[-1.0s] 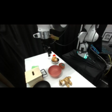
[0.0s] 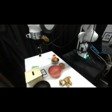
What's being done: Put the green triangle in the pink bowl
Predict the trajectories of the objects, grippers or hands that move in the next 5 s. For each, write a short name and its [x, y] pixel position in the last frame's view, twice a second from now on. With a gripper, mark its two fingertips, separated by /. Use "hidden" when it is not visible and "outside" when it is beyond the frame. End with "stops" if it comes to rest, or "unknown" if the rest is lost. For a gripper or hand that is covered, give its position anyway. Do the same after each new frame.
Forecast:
green triangle: [35, 68] [35, 68] [35, 68] [35, 68] [35, 68] [35, 68] [35, 68] [35, 68] [34, 67] [33, 67] [33, 64]
black robot gripper: [40, 56]/[39, 52] [37, 59]/[37, 55] [34, 61]/[35, 57] [33, 64]/[34, 60] [33, 65]/[34, 61] [33, 67]/[35, 63] [34, 69]/[35, 64] [34, 69]/[36, 65] [34, 68]/[35, 65] [33, 68]/[34, 66] [33, 65]/[34, 63]

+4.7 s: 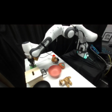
green triangle: [33, 67] [34, 63] [34, 58] [39, 56] [46, 58] [51, 61] [55, 64] [56, 67] [56, 70] [55, 72] [55, 72]
black robot gripper: [33, 67]/[34, 66] [34, 63]/[34, 61] [34, 59]/[34, 57] [39, 57]/[39, 55] [46, 58]/[46, 57] [52, 61]/[50, 60] [56, 64]/[55, 63] [57, 67]/[56, 66] [57, 69]/[55, 68] [56, 71]/[54, 68] [56, 71]/[52, 66]

